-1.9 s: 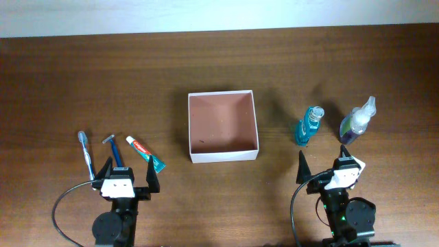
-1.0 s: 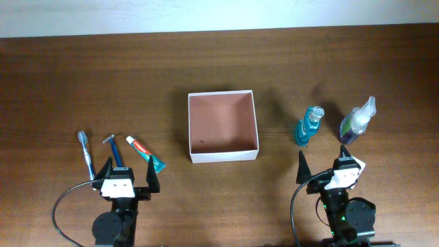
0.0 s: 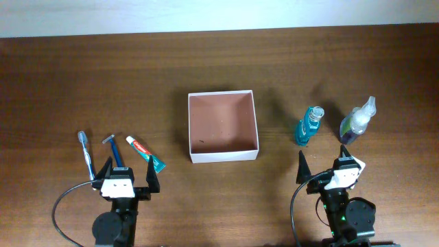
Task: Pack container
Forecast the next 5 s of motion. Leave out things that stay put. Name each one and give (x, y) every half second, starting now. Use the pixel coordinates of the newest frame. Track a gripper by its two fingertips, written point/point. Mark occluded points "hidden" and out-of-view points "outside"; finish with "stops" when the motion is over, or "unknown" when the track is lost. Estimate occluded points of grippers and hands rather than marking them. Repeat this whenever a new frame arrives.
blue mouthwash bottle: (308, 126) (308, 126) (308, 126) (308, 126) (308, 126) (308, 126) (308, 126) (309, 126) (311, 125) (259, 101) (219, 102)
robot's left gripper: (113, 158)/(150, 157) (113, 157)/(151, 158) (108, 133)/(148, 133) (110, 136)/(150, 135) stops
robot's right gripper: (301, 152)/(336, 148) (302, 154)/(336, 150) (307, 121)/(344, 119) (296, 108)/(331, 110) (299, 112)/(332, 116) (295, 121)/(326, 125) (301, 121)/(319, 123) (305, 122)/(315, 123) (307, 124)/(315, 125) (253, 102)/(264, 100) (210, 111)/(219, 110)

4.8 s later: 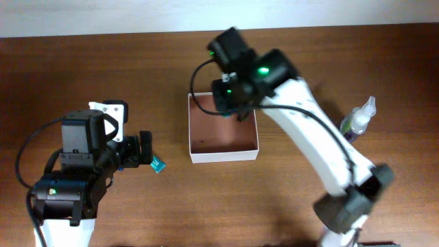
blue mouthwash bottle: (226, 99) (209, 108) (203, 109) stops
robot's right gripper: (221, 100)/(231, 98) (202, 112)/(210, 111) (196, 109)/(211, 106) (200, 113)/(228, 108) (345, 74)/(389, 87) (354, 95)/(390, 108) (340, 109)/(373, 120) (342, 113)/(367, 121) (346, 114)/(362, 120) (349, 116)/(358, 119) (348, 119)/(357, 122)

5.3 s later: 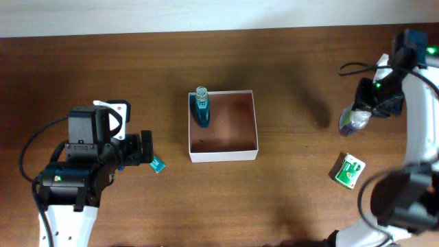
clear pump bottle with purple liquid: (357, 115) (283, 105) (252, 100) (238, 104) (239, 105) (240, 103) stops
robot's right gripper: (354, 109)/(363, 112) (279, 102)/(289, 101) (238, 91)/(247, 89) (232, 96)/(241, 95) (232, 98)/(247, 95) (240, 100)/(261, 97) (343, 108)/(381, 129) (347, 165)/(374, 191) (336, 163)/(362, 185) (337, 165)/(360, 183) (344, 171)/(353, 179)

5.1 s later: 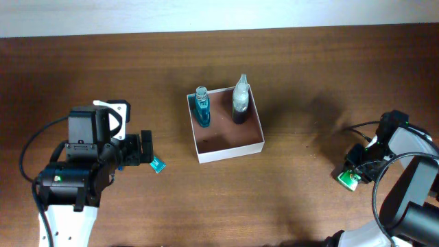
green and white soap box: (352, 174) (333, 156) (315, 139) (300, 126) hidden hidden hidden (224, 130) stops
robot's right gripper: (344, 171)/(353, 178) (345, 174)/(353, 181) (345, 143)/(355, 149) (273, 126)/(284, 124) (250, 126)/(261, 123) (228, 117)/(238, 115) (217, 117)/(231, 114) (215, 120)/(235, 115) (261, 96)/(299, 98) (340, 124)/(377, 143) (342, 146)/(374, 166)

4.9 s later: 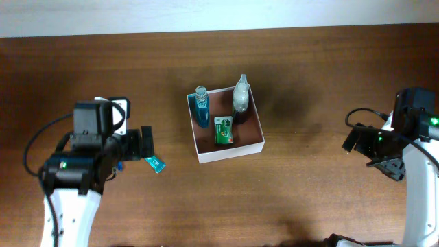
robot's left gripper: (111, 139)/(150, 136) (115, 140)/(152, 136) (115, 141)/(152, 138) (115, 141)/(152, 138) (115, 142)/(152, 138) (115, 146)/(151, 136) (123, 157)/(152, 140) (128, 160)/(155, 143) (139, 158)/(149, 151) (144, 155)/(144, 155) (147, 119)/(149, 119)
robot's right gripper: (345, 147)/(378, 168) (312, 134)/(313, 134) (271, 138)/(271, 138) (258, 143)/(258, 143) (286, 139)/(299, 140) (347, 144)/(382, 160) (341, 153)/(373, 168) stops

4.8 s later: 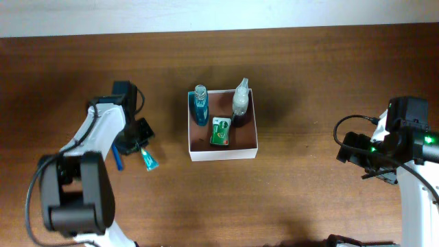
red and teal toothpaste tube: (143, 150) hidden hidden (217, 146) stops
robot's left gripper: (142, 146)/(143, 145) (187, 112)/(189, 113) (220, 128)/(220, 131) (221, 123)/(225, 147) (157, 98)/(189, 119) (95, 130)/(128, 124) (106, 153)/(136, 144) (117, 154)/(125, 152) (121, 154)/(122, 154) (141, 121)/(142, 121) (209, 127)/(210, 129)

